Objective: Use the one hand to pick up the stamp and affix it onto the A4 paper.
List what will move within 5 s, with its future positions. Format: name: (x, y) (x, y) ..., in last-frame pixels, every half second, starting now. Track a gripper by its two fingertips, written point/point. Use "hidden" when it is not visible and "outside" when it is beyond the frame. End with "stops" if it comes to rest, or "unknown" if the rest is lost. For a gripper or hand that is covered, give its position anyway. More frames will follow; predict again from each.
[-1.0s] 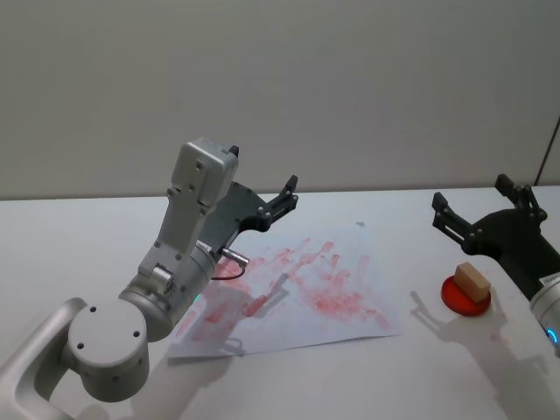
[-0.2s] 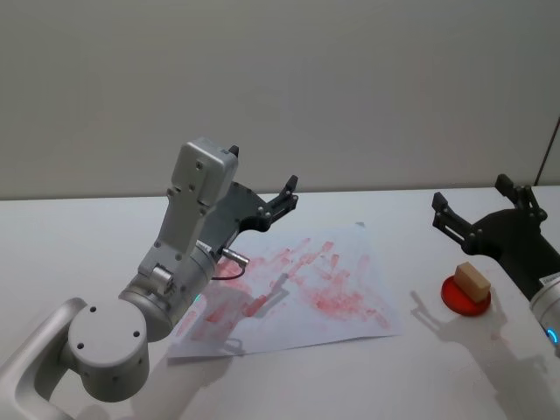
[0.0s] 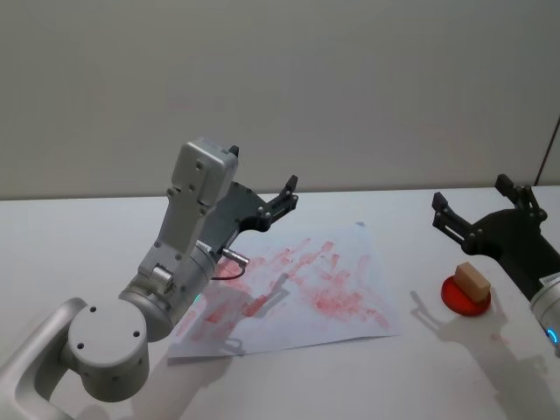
wooden block stamp: (472, 283) (472, 283) (472, 283) (472, 283) (472, 283) (472, 283) (468, 282) (463, 280) (444, 243) (400, 253) (365, 273)
right gripper: (438, 196)/(501, 178) (441, 203)/(504, 185) (478, 252)/(541, 236) (487, 278)/(546, 262) (462, 283)/(516, 265) (440, 283)/(484, 264) (444, 278)/(475, 272) (447, 275)/(471, 270) (426, 238)/(452, 233) (382, 249)/(407, 242) (348, 271)/(372, 262)

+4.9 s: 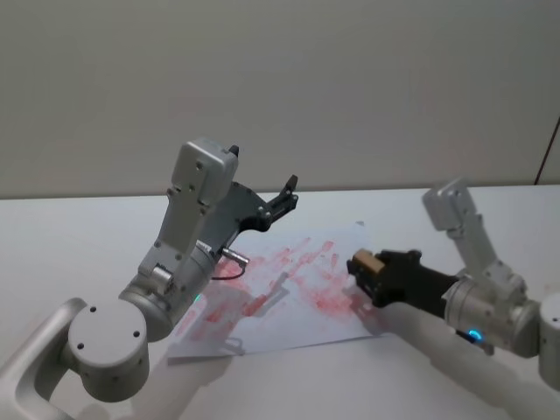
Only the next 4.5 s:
wooden block stamp: (368, 268) (351, 293) (347, 283) (386, 243) (453, 233) (491, 256) (485, 267) (478, 278) (474, 284) (473, 285)
right gripper: (351, 265)/(375, 256) (335, 293)/(357, 283) (332, 282)/(353, 272) (368, 240)/(393, 232) (434, 228)/(460, 222) (473, 252)/(498, 247) (467, 264)/(492, 258) (461, 275)/(486, 270) (450, 281)/(480, 269) (442, 283)/(477, 263)

